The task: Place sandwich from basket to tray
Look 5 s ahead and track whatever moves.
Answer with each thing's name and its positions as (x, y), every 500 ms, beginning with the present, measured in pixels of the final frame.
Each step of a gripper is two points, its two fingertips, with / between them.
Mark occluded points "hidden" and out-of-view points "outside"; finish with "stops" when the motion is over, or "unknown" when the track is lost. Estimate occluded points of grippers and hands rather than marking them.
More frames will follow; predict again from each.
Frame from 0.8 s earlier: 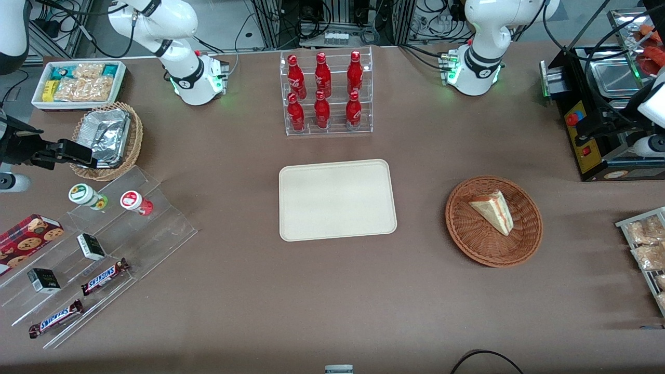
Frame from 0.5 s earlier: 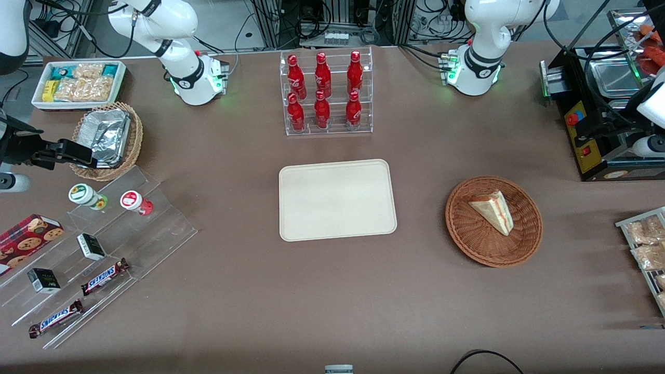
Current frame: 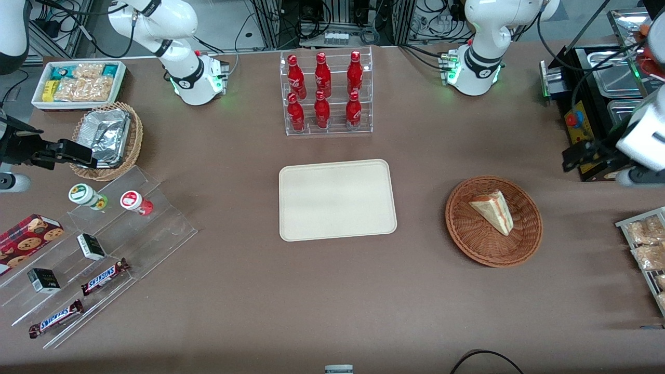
triangular sandwich: (495, 211) (495, 211) (495, 211) (495, 211) (495, 211) (495, 211) (495, 211) (494, 211) (480, 211) (430, 207) (377, 201)
gripper: (566, 168)/(610, 166) (519, 193)/(554, 186) (504, 201)/(532, 187) (498, 207)/(521, 191) (492, 210)/(514, 194) (487, 211)/(508, 195) (488, 209)/(500, 200) (494, 206)/(500, 202) (483, 201)/(488, 199) (426, 189)/(432, 187) (372, 184)/(378, 184)

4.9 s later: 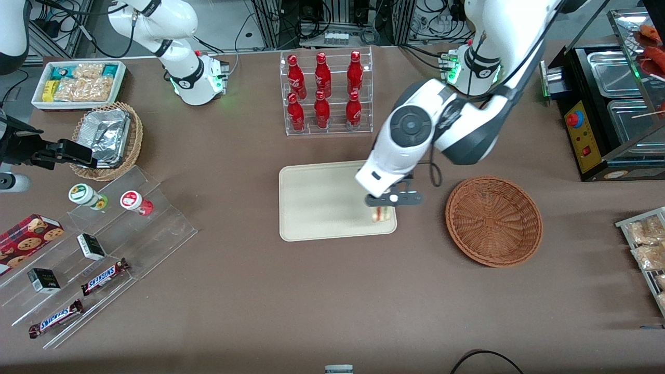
triangular sandwich: (380, 202) (355, 198) (344, 196) stops
gripper: (379, 184)/(384, 184) (347, 181)/(352, 182) (344, 184)/(349, 184) (343, 187)/(347, 187) (340, 187)/(347, 187) (330, 189)/(356, 188) (346, 196)/(377, 190) (400, 201)/(434, 189) (443, 196)/(479, 181) (484, 185)/(523, 175) (530, 171)/(572, 166)

